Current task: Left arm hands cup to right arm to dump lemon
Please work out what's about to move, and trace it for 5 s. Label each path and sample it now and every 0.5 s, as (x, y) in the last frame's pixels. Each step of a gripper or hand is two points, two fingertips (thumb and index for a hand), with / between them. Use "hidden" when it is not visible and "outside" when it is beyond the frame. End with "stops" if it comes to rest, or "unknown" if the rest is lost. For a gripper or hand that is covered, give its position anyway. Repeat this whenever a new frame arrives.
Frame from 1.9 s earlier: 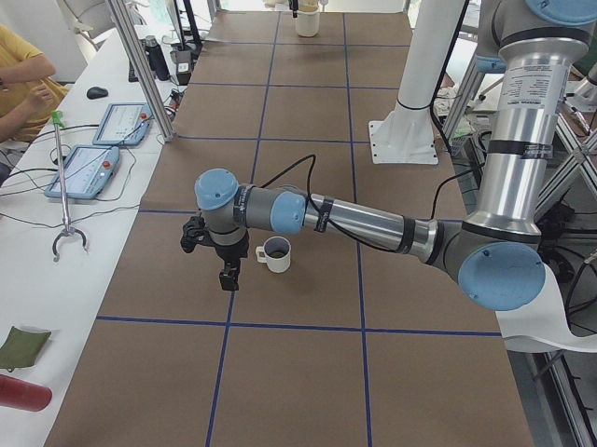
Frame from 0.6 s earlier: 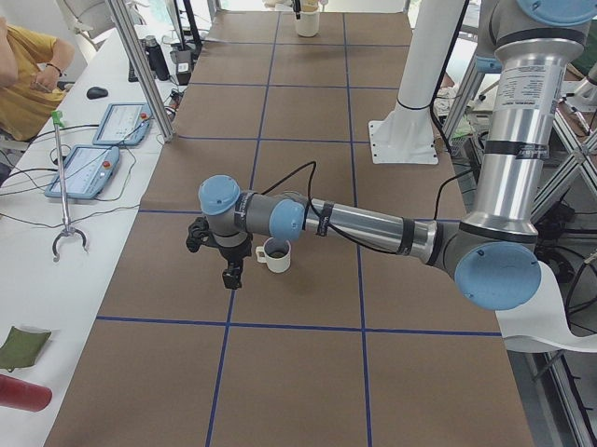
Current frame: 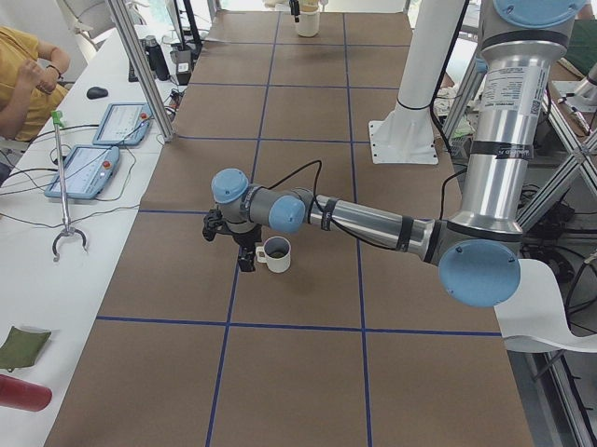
white mug: (275, 254) (275, 254) (275, 254) (276, 254) (276, 253) (273, 226) (269, 188) (265, 149) (265, 113) (266, 92) (267, 77)
human hand on the left: (35, 63)/(42, 72) (44, 76)/(51, 84) (51, 86)/(57, 93) (53, 93)/(58, 98) (55, 99)/(59, 103) stops
human hand on the right: (40, 78)/(44, 89) (41, 78)/(48, 88) (42, 80)/(51, 89) (47, 86)/(55, 94) (51, 92)/(59, 99) stops
robot's left gripper: (252, 269)/(259, 243) (263, 269)/(270, 244) (271, 270)/(278, 245) (274, 271)/(280, 249) (276, 265)/(278, 257) (271, 243)/(272, 242) (258, 195)/(258, 194) (265, 152)/(265, 151) (270, 114)/(270, 113) (272, 90)/(271, 89) (274, 76)/(273, 75)
robot's right gripper: (298, 24)/(295, 17) (297, 24)/(293, 17) (297, 24)/(293, 18) (297, 25)/(294, 18) (298, 28)/(294, 21) (295, 28)/(291, 21) (287, 25)/(282, 17) (282, 25)/(275, 17) (275, 27)/(266, 20) (270, 33)/(262, 26) (266, 45)/(258, 38)

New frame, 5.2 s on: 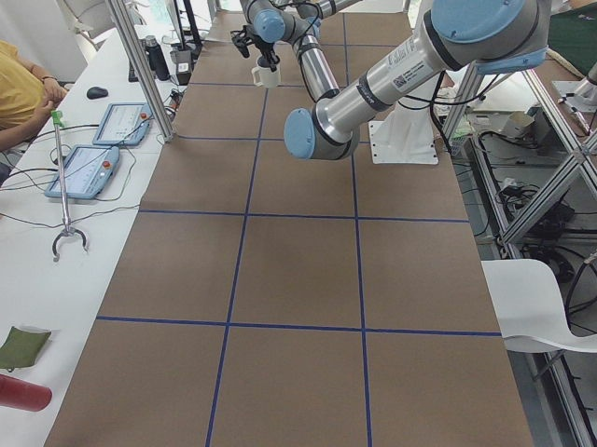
robot's left gripper: (274, 72)/(274, 71) (274, 63)/(273, 63) (275, 60)/(274, 59) (275, 57)/(274, 57) (271, 62)/(271, 62) (271, 67)/(270, 67) (274, 71)/(273, 70) (276, 72)/(275, 72) (278, 72)/(277, 72) (282, 74)/(281, 74) (283, 74)/(283, 74)
robot's right gripper: (264, 48)/(257, 41) (265, 63)/(256, 56) (272, 81)/(263, 72) (276, 88)/(268, 78) (279, 90)/(271, 81) (280, 89)/(272, 80) stops

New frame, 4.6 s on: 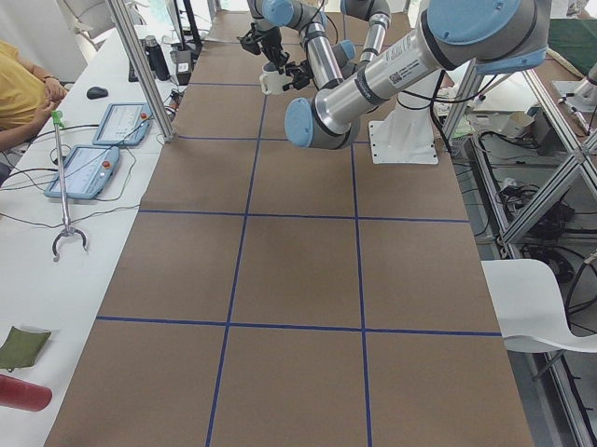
robot's left gripper: (282, 74)/(281, 74) (283, 74)/(283, 74) (285, 73)/(284, 73) (286, 73)/(285, 73) (290, 69)/(283, 65) (285, 60)/(269, 49) (281, 65)/(266, 54) (282, 70)/(266, 59) (280, 75)/(265, 64) (281, 76)/(266, 66) (284, 78)/(269, 67)
robot's right gripper: (281, 87)/(273, 77) (280, 87)/(273, 76) (281, 86)/(273, 76) (280, 86)/(273, 77) (280, 86)/(273, 77) (282, 82)/(275, 74) (275, 65)/(269, 58) (270, 44)/(268, 37) (283, 28)/(281, 25) (294, 21)/(292, 22) (303, 12)/(302, 13)

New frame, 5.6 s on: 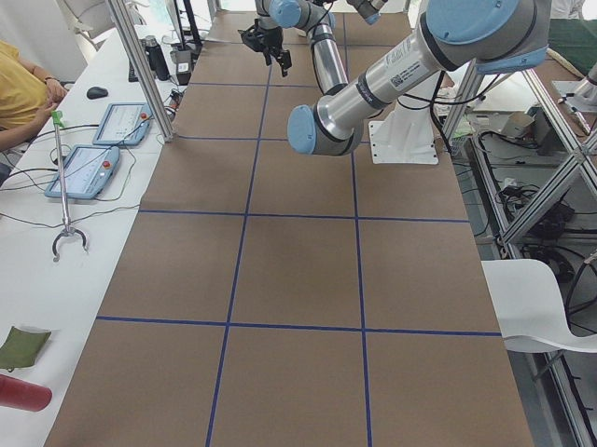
robot's left gripper: (285, 77)/(270, 66) (284, 75)/(270, 65) (283, 72)/(269, 61) (280, 67)/(267, 54) (278, 61)/(265, 48) (276, 57)/(264, 44) (275, 56)/(263, 42) (274, 56)/(262, 42) (273, 58)/(261, 44) (269, 62)/(259, 48) (268, 59)/(258, 45)
robot's right gripper: (303, 1)/(305, 9) outside/(307, 6) outside/(306, 7) outside/(307, 5) outside/(308, 3) outside/(310, 1) outside outside outside/(278, 5) (258, 6)/(262, 21) (256, 33)/(256, 40)

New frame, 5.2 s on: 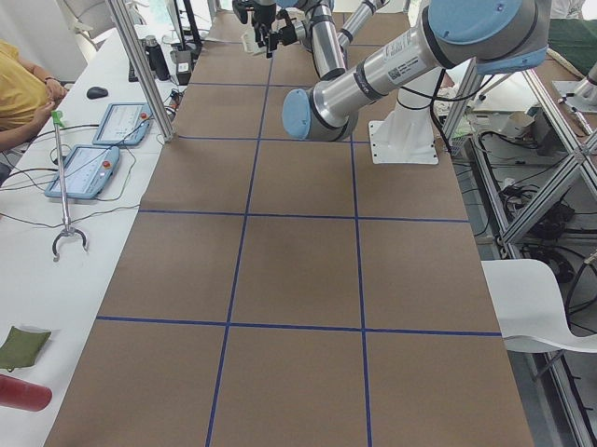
white mug: (257, 40) (261, 58) (265, 71) (270, 72) (274, 74) (278, 75) (282, 75) stops
robot's left gripper: (269, 58)/(259, 44) (276, 59)/(265, 45) (285, 53)/(274, 42) (285, 53)/(277, 43) (286, 66)/(280, 55) (287, 70)/(281, 59) (286, 74)/(281, 66) (287, 75)/(282, 68) (288, 75)/(284, 69) stops
robot's right gripper: (257, 44)/(256, 48) (259, 69)/(257, 66) (267, 82)/(264, 74) (270, 81)/(267, 72) (273, 81)/(269, 72) (279, 85)/(275, 75) (285, 84)/(280, 74) stops

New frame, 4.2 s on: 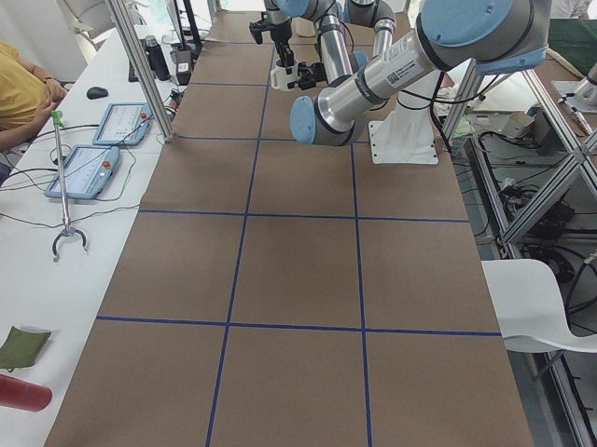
white mug: (285, 75) (285, 74) (284, 73) (284, 71) (285, 68) (284, 67) (275, 86) (272, 119) (272, 160) (273, 195) (275, 221)
robot's left gripper: (290, 75)/(286, 69) (291, 74)/(287, 69) (291, 74)/(288, 70) (290, 73)/(289, 71) (291, 70)/(291, 69) (291, 63)/(291, 63) (280, 79)/(279, 79) (279, 122)/(279, 121) (274, 163)/(274, 162) (273, 205)/(273, 204) (272, 239)/(272, 238)
robot's right gripper: (285, 84)/(281, 73) (284, 83)/(280, 73) (283, 82)/(279, 72) (283, 82)/(279, 72) (285, 83)/(280, 71) (290, 89)/(285, 77) (283, 86)/(278, 76) (260, 82)/(256, 71) (244, 56)/(241, 47) (250, 31)/(246, 23) (259, 23)/(255, 16)

